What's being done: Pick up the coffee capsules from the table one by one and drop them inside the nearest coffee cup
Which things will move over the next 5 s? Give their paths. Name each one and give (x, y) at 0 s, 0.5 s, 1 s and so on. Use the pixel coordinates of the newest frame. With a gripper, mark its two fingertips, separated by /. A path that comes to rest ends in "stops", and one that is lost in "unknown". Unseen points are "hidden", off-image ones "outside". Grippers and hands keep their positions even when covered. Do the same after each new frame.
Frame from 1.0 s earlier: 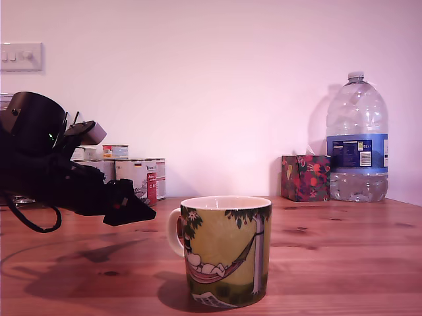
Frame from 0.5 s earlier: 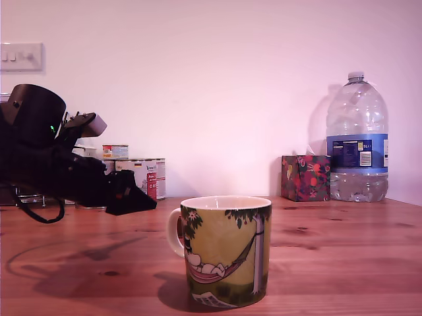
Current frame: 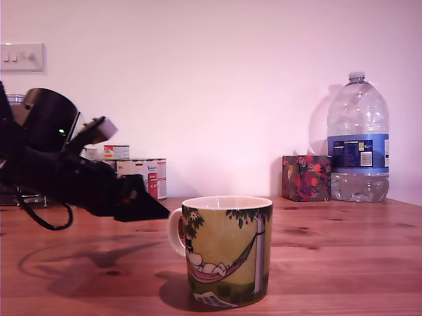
brown coffee capsule: hidden hidden hidden hidden hidden hidden (182, 199) (169, 145) (189, 158) (201, 171) (218, 178)
gripper: (153, 215)/(170, 216) (158, 220)/(177, 223) (176, 212)/(195, 214) (182, 227)/(202, 230) (184, 230)/(196, 231) (190, 227)/(197, 228) (181, 201)/(187, 201) (167, 153)/(173, 152) (185, 165)/(192, 163) (200, 171)/(208, 170) (214, 193)/(221, 194)

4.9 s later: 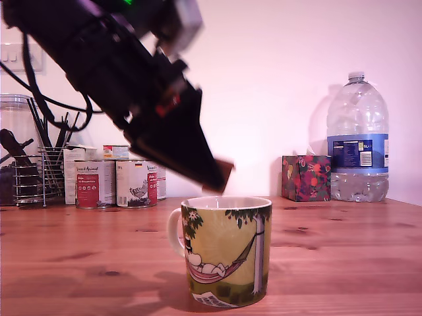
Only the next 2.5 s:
brown coffee capsule: (217, 176) (220, 185) hidden hidden hidden hidden
gripper: (212, 195)/(219, 195) (217, 196)/(224, 197) (212, 195)/(229, 198) (232, 183)/(237, 184) (255, 145)/(255, 145) (206, 160)/(206, 160)

